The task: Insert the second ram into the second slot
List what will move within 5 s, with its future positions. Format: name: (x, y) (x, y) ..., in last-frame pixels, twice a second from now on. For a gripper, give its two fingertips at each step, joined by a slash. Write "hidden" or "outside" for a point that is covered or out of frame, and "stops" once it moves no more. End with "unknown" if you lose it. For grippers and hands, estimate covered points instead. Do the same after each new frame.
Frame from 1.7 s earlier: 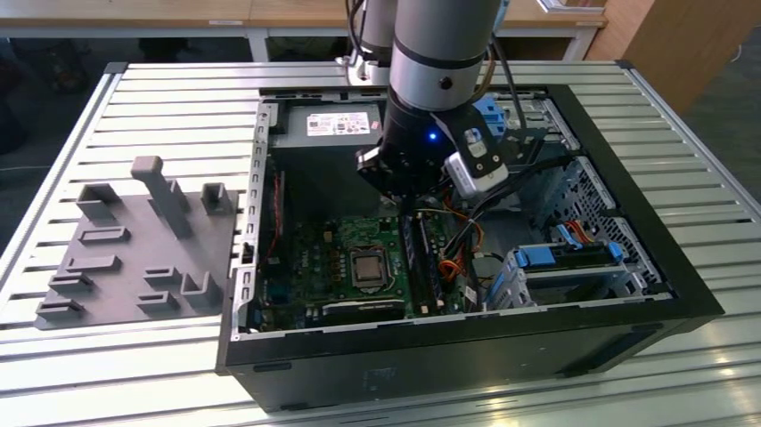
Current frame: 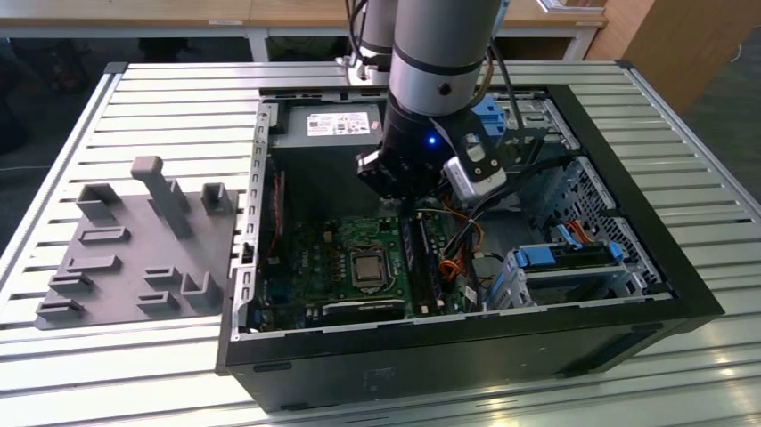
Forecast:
black RAM stick: (407, 217) (407, 217) (407, 219) (407, 221) (408, 224) (409, 228) (409, 231) (410, 235) stops
black robot gripper: (403, 212)/(410, 212) (403, 212)/(410, 212) (403, 214)/(410, 214) (404, 216)/(411, 216) (404, 219)/(411, 219) (405, 223)/(412, 223) (406, 226)/(413, 226) (407, 230)/(414, 230) stops

